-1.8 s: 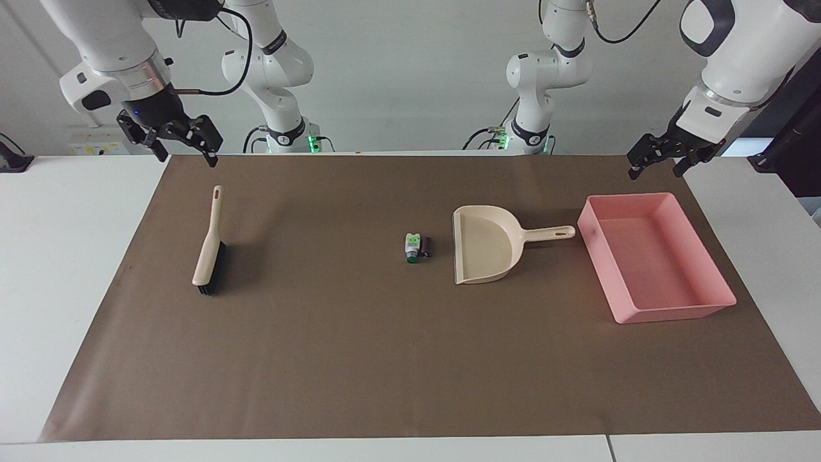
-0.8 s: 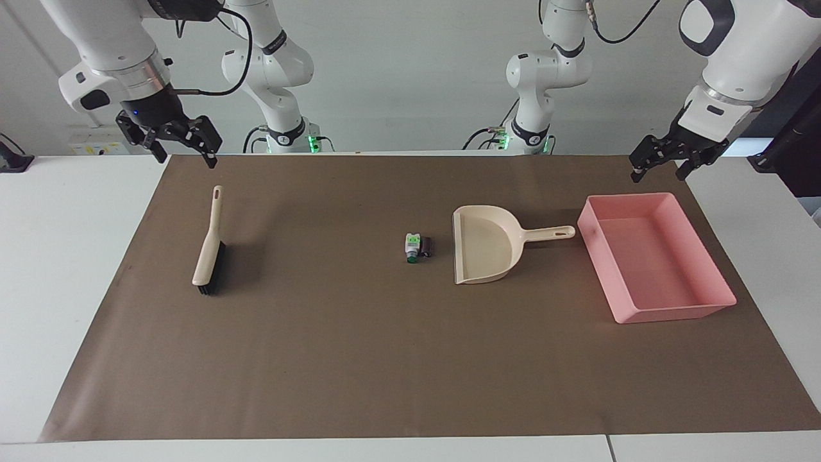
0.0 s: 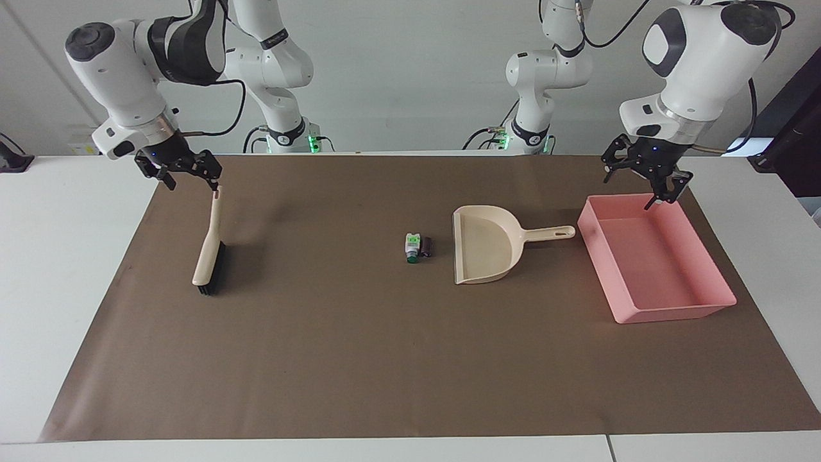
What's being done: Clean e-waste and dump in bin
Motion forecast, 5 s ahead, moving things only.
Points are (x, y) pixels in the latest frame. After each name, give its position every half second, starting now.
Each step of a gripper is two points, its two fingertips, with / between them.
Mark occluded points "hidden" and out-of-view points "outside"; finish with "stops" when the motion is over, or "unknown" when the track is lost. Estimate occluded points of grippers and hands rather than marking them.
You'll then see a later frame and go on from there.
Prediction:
beige hand brush: (210, 248) (210, 248) (210, 248) (210, 248) (210, 248) (210, 248) (215, 249) (248, 248) (327, 236) (370, 225) (396, 228)
robot's left gripper: (611, 180)/(649, 204) (592, 196)/(609, 227) (558, 215)/(569, 244) (537, 221)/(548, 248) (531, 222)/(541, 248) (532, 233)/(536, 242) (538, 228)/(542, 238) (529, 224)/(532, 234) (518, 231)/(521, 242) stops
robot's right gripper: (173, 187)/(213, 188) (194, 209)/(229, 208) (199, 215)/(232, 214) (201, 216)/(232, 215) (204, 217)/(228, 217) (206, 218)/(227, 218) (214, 220)/(223, 220) (248, 214)/(258, 215) (332, 203)/(341, 203) (366, 194)/(375, 194) (383, 199)/(392, 198)

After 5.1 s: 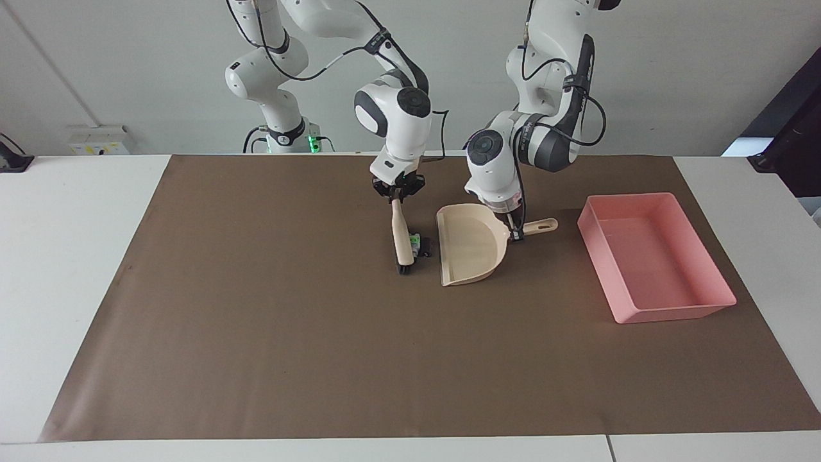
beige hand brush: (402, 231) (440, 231) (455, 227) (431, 206) (376, 196) (267, 224) (214, 249) (205, 258) stops
beige dustpan: (478, 241) (478, 241) (477, 242) (481, 242) (495, 238) (555, 230) (638, 222) (695, 217) (712, 223) (719, 227) (728, 221)
green and white push-button switch: (414, 246) (456, 244) (469, 247) (472, 245) (485, 240) (546, 233) (631, 225) (689, 220) (704, 225) (660, 247) (617, 262)
small black electronic component: (426, 246) (475, 245) (491, 248) (494, 248) (508, 245) (570, 237) (653, 226) (712, 218) (725, 223) (672, 243) (621, 255)
robot's left gripper: (518, 229)/(521, 239) (518, 229)/(520, 239) (518, 233)/(521, 243) (520, 237)/(522, 247) (538, 233)/(540, 243) (596, 221)/(601, 232) (688, 206)/(697, 216) (750, 190)/(761, 200) (770, 197)/(779, 208) (781, 197)/(790, 209) (791, 170)/(801, 181)
robot's right gripper: (391, 202)/(399, 202) (426, 200)/(435, 199) (444, 196)/(453, 195) (440, 180)/(449, 179) (376, 154)/(386, 153) (263, 181)/(274, 181) (212, 212)/(222, 212) (207, 225)/(217, 224) stops

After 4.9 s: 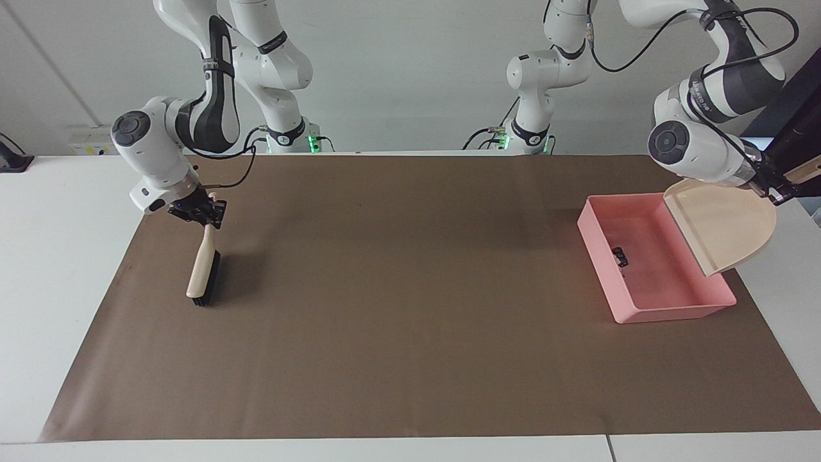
beige dustpan: (727, 222) (736, 213) (740, 206) (713, 209) (682, 213) (636, 218) (567, 225) (514, 233) (485, 237) stops
small black electronic component: (620, 255) (632, 254) (637, 254) (629, 255) (623, 255) (631, 257) (625, 256) stops
robot's left gripper: (790, 174)/(800, 186) (795, 153)/(805, 165) (794, 145)/(804, 157) (782, 146)/(793, 158) (743, 176)/(751, 187) (698, 196)/(704, 208) (616, 212)/(619, 223) (552, 226)/(555, 236) (518, 227)/(520, 237) (521, 228)/(523, 238) (524, 216)/(531, 239)
robot's right gripper: (208, 227)/(217, 227) (205, 227)/(220, 227) (192, 227)/(228, 226) (203, 219)/(243, 222) (169, 162)/(214, 167) (154, 162)/(199, 169) (154, 154)/(199, 161) (160, 151)/(206, 156) stops

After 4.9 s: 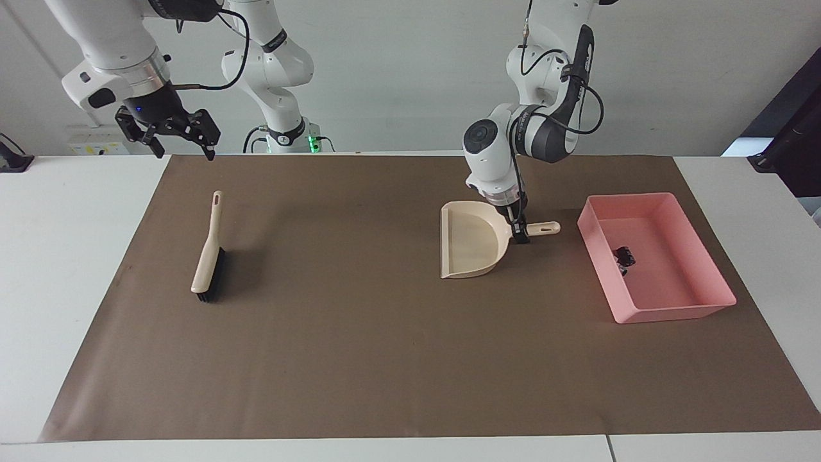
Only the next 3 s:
robot's left gripper: (522, 220)/(527, 240) (547, 206)/(571, 229) (584, 208)/(622, 218) (628, 185)/(670, 187) (638, 172)/(681, 173) stops
robot's right gripper: (162, 154)/(209, 157) (164, 154)/(210, 157) (170, 154)/(216, 157) (173, 155)/(220, 158) (174, 161)/(220, 167) stops

